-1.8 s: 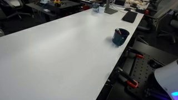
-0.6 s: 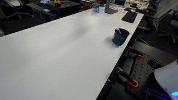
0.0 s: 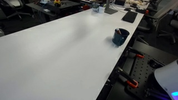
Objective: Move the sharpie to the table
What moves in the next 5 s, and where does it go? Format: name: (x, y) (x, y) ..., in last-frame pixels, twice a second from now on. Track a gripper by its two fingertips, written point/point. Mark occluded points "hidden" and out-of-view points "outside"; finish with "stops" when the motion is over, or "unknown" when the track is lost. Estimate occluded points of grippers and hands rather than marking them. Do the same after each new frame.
gripper: outside outside outside/(113, 4) (119, 9)/(117, 17) (124, 14)/(121, 21) (125, 16)/(123, 22) (122, 17)/(120, 22) (121, 17)/(119, 22) (118, 19)/(116, 24) (119, 23)/(117, 28) (118, 25)/(115, 30)

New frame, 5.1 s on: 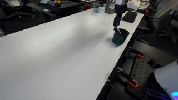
red sharpie marker: (120, 34) (120, 34) (120, 34) (120, 34) (121, 33) (121, 33) (121, 33) (121, 30) (121, 25) (119, 23) (113, 30)
gripper: (118, 25)/(115, 30) (118, 24)/(115, 29) (118, 24)/(116, 29) (119, 27)/(117, 32) (118, 28)/(117, 30) (118, 28)/(118, 29) (117, 27)/(116, 29) (116, 24)/(116, 26) (117, 17)/(117, 18) (114, 15)/(114, 17) (107, 24)/(107, 26)

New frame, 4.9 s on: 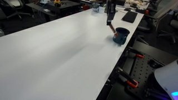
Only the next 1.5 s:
red sharpie marker: (113, 30) (112, 32) (112, 36) (112, 39)
gripper: (108, 22)/(108, 24) (105, 25)/(106, 27) (106, 29)/(107, 31) (107, 34)/(107, 36)

